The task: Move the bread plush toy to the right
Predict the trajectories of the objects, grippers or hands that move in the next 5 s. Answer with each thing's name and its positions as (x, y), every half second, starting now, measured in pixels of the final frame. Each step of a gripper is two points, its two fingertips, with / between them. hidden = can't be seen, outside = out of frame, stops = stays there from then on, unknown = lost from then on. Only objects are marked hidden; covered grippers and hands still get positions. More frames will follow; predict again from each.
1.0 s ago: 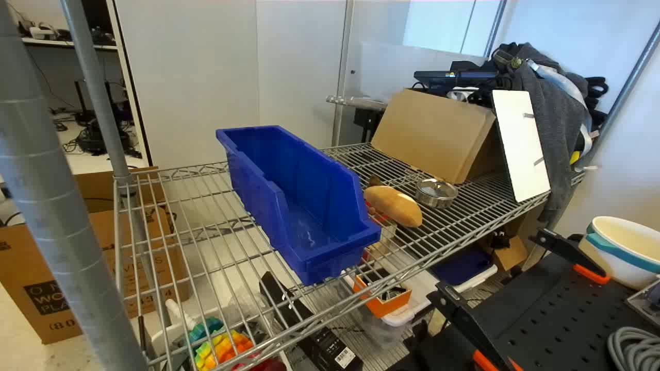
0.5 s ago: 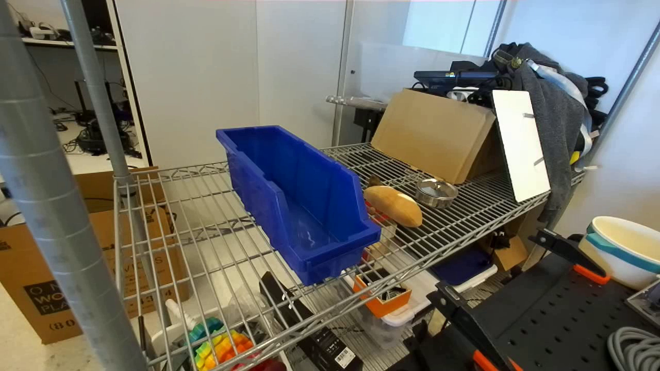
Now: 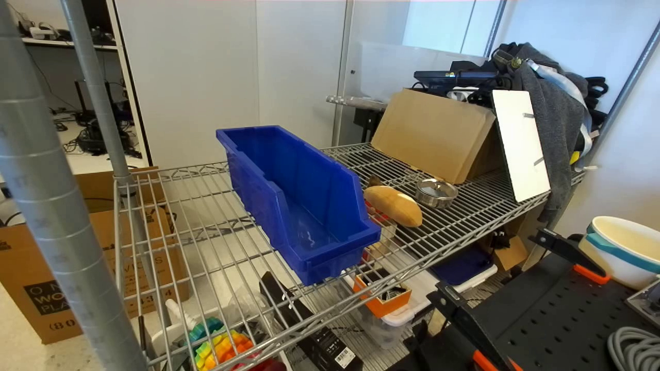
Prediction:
bread plush toy: (393, 205) (393, 205) (393, 205) (393, 205) (393, 205) (391, 205) (389, 195) (391, 157) (400, 129) (413, 143) (425, 157)
gripper: outside outside (493, 108)/(466, 113) (469, 159)/(441, 167) (444, 189)/(412, 199) (410, 202)/(385, 210) (403, 205)/(396, 208) (399, 151)/(396, 152) (408, 128)/(405, 129) (421, 135)/(418, 137) (441, 159)/(437, 160)

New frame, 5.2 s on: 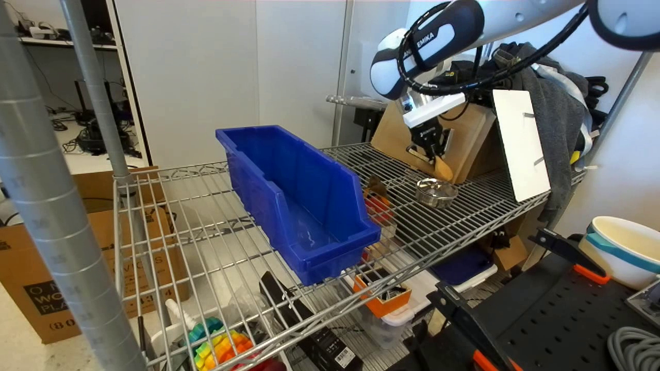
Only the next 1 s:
gripper: (442, 167)/(439, 169) (443, 151)/(428, 159) (444, 130)/(416, 144)

